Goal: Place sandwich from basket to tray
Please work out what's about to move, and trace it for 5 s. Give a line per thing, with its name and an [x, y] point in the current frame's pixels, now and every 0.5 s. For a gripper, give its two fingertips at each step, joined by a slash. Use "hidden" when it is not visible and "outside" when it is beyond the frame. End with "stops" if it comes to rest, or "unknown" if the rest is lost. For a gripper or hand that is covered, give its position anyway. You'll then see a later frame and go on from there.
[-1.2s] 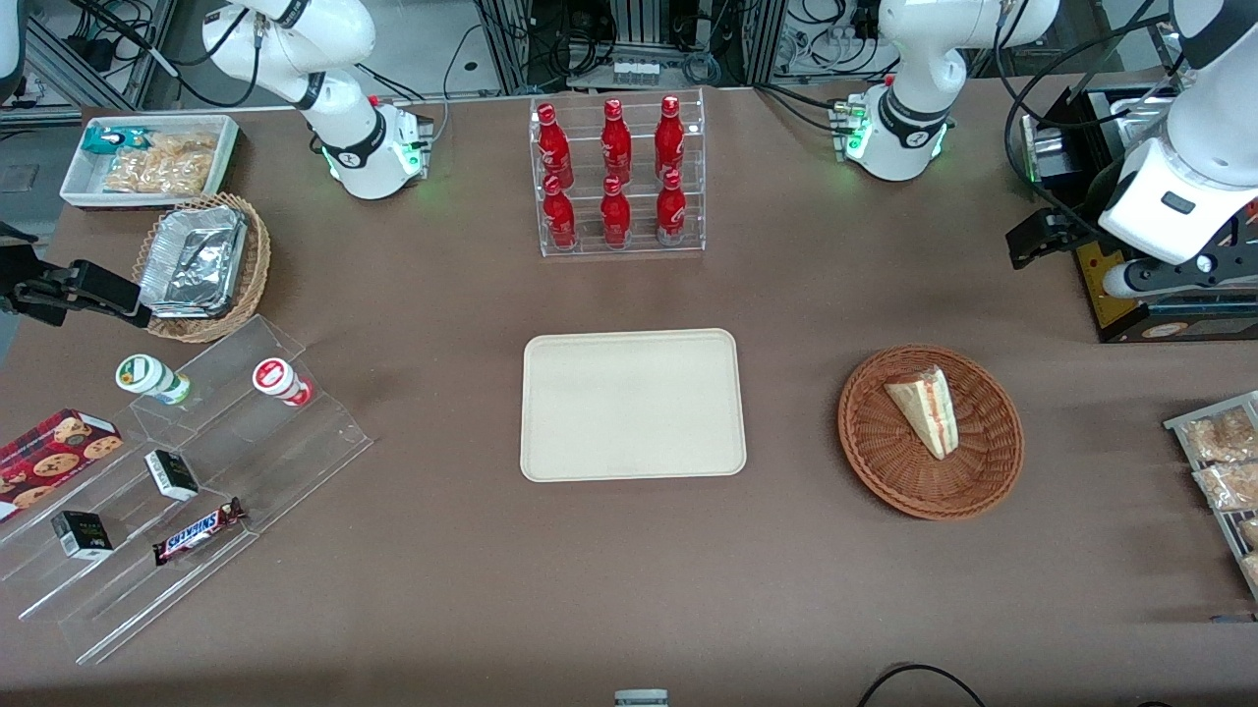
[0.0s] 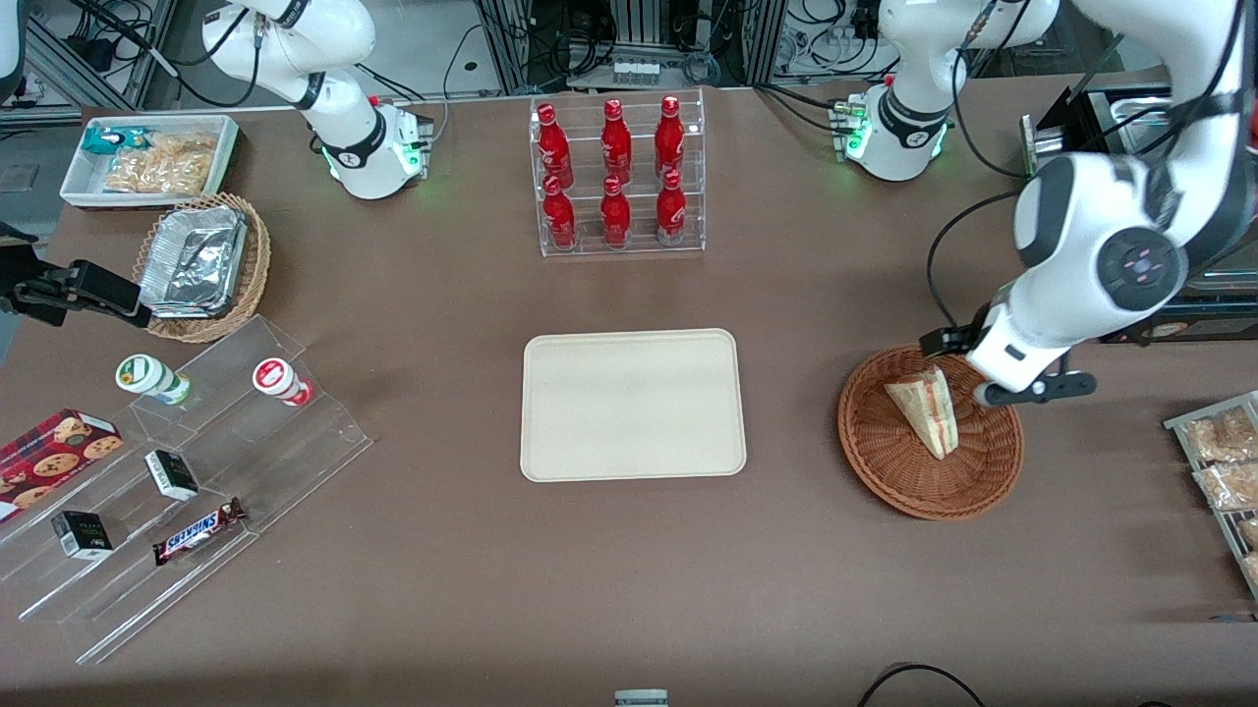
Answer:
wrapped triangular sandwich: [926, 410] [926, 412] [926, 414] [926, 417] [925, 415] [816, 394] [716, 392] [634, 395] stops
gripper: [932, 352]/[994, 344] [913, 372]/[968, 358] [899, 398]/[950, 382] [908, 395]/[934, 386] [927, 392]/[937, 389] [810, 363]/[819, 362] [673, 338]/[682, 338] [635, 366]/[643, 366] [625, 374]/[644, 375] [606, 376]/[658, 377] [638, 389]/[696, 389]

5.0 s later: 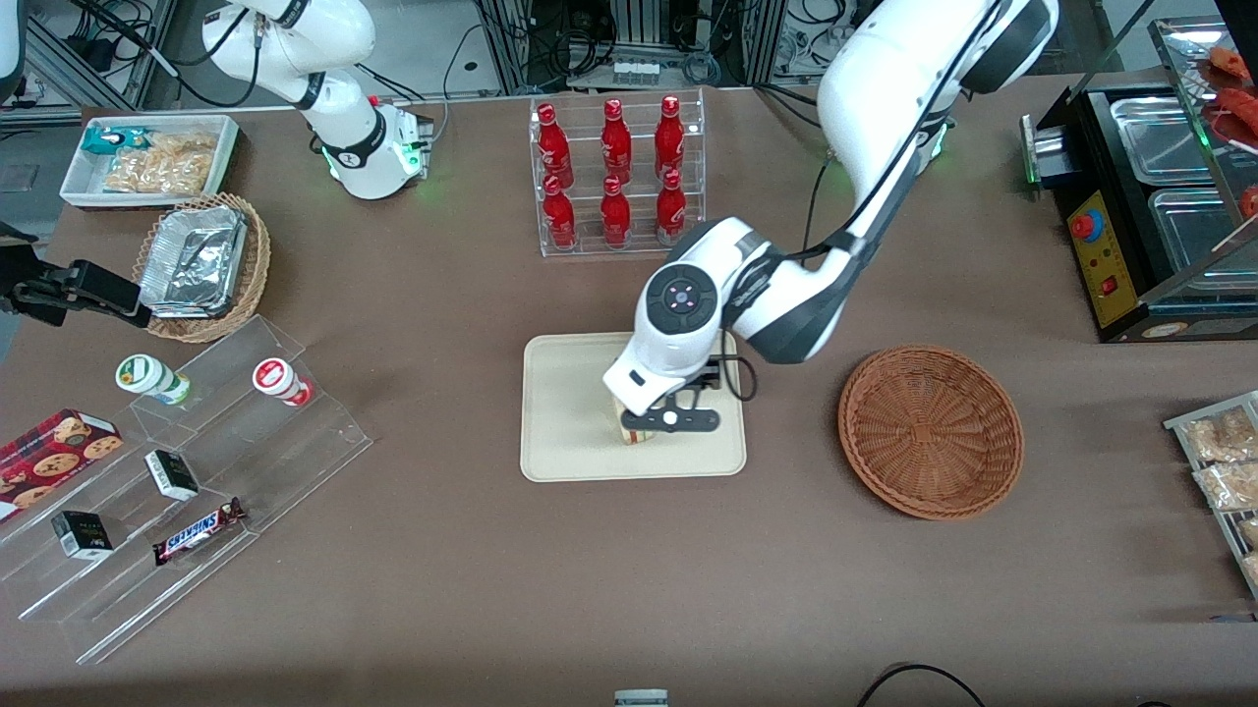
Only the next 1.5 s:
gripper: [634, 389]/[692, 389] [766, 372]/[834, 364] [957, 298]/[1038, 290] [1007, 222]/[1092, 209]

